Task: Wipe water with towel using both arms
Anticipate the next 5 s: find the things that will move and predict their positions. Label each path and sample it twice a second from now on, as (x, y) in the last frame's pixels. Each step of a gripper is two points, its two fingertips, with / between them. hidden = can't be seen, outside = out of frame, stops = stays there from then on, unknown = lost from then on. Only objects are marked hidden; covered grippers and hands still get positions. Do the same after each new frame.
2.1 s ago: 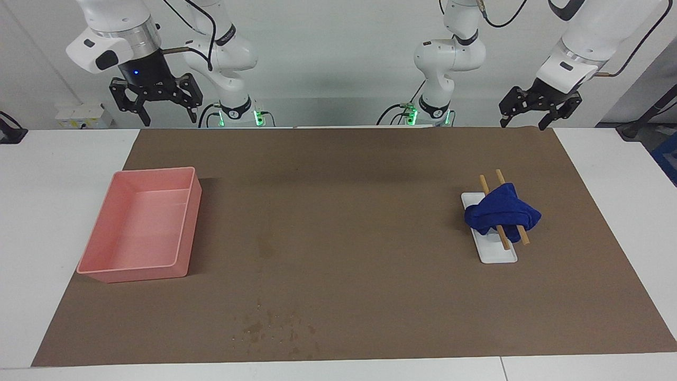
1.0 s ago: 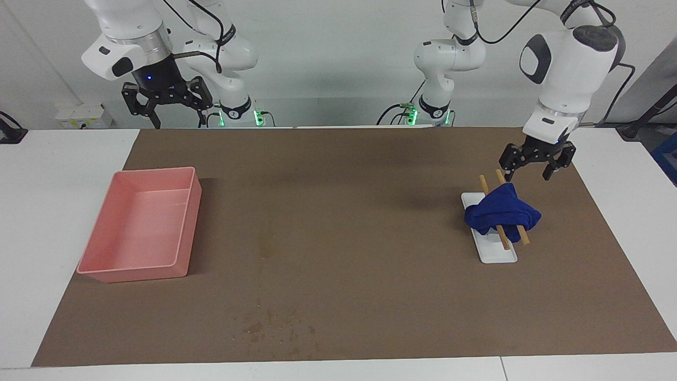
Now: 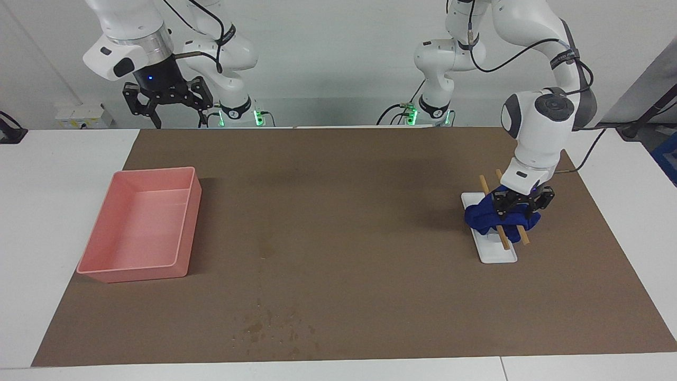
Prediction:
blue towel: (502, 213) (501, 213) (500, 212) (480, 203) (424, 194) (364, 179) (316, 168) (314, 163) (319, 158) (318, 160) (307, 163)
robot's left gripper: (504, 219)/(528, 218) (514, 219)/(524, 218) (519, 216)/(523, 216) (490, 200)/(491, 198) (465, 178)/(463, 175) (387, 161)/(385, 158) (334, 150)/(332, 148) (320, 140)/(319, 138) (318, 140)/(316, 138) (318, 142)/(317, 140) (320, 144)/(315, 138)
robot's right gripper: (161, 126)/(203, 122) (161, 126)/(203, 121) (161, 126)/(203, 122) (162, 126)/(204, 122) (178, 126)/(218, 119) (231, 131)/(258, 134) (280, 146)/(286, 159) (308, 160)/(305, 181) (319, 155)/(318, 175) (321, 163)/(321, 174) (317, 168)/(318, 171)

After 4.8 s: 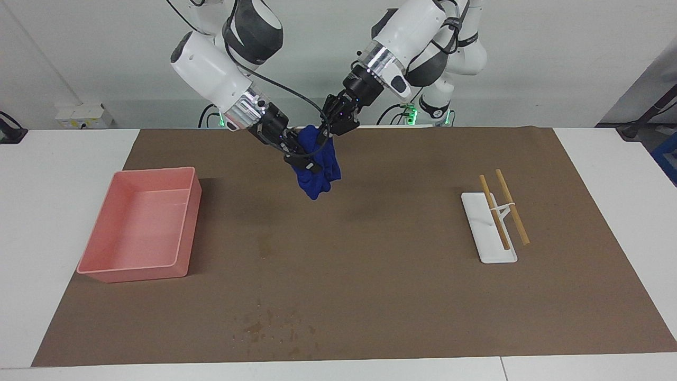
blue towel: (315, 162) (294, 164) (274, 169) (262, 185) (265, 196) (267, 205) (266, 220) (258, 238) (266, 249) (276, 248) (275, 241)
robot's left gripper: (318, 142)/(316, 140) (334, 151)/(321, 135) (383, 170)/(373, 154) (415, 174)/(429, 163) (471, 150)/(504, 145) (483, 144)/(519, 142) (491, 145)/(526, 144) (497, 144)/(531, 143) (500, 137)/(535, 136) stops
robot's right gripper: (319, 168)/(319, 171) (308, 167)/(310, 169) (277, 169)/(281, 169) (265, 180)/(269, 179) (266, 190)/(270, 189) (269, 208)/(273, 207) (270, 225)/(275, 224) (256, 250)/(260, 248) (267, 258)/(272, 257) (290, 255)/(294, 255) (282, 237)/(286, 237)

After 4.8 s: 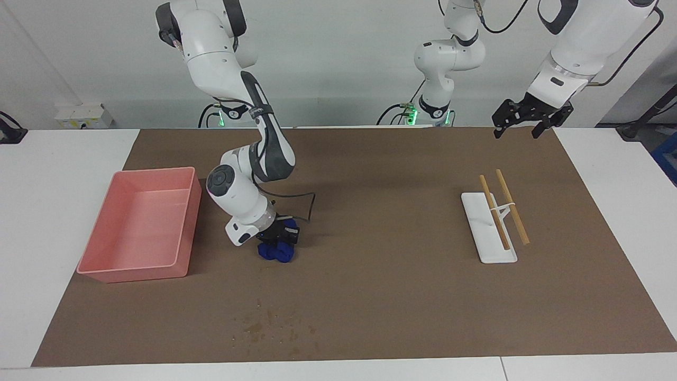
blue towel: (278, 244) (270, 236) (264, 229) (258, 228) (237, 218) (215, 189) (173, 181) (144, 196) (155, 213) (166, 220) (166, 220)
robot's right gripper: (289, 246)/(292, 246) (275, 229)/(279, 228) (272, 224)/(276, 223) (263, 224)/(267, 223) (237, 205)/(241, 204) (216, 182)/(221, 181) (165, 162)/(171, 160) (142, 189)/(147, 188) (136, 200)/(156, 195) (109, 191)/(149, 181) (116, 136)/(158, 127)

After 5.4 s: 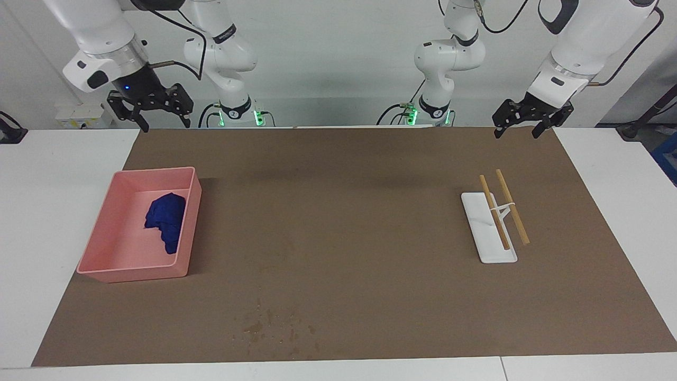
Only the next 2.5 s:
robot's right gripper: (147, 129)/(186, 125) (155, 132)/(193, 128) (150, 141)/(190, 138) stops

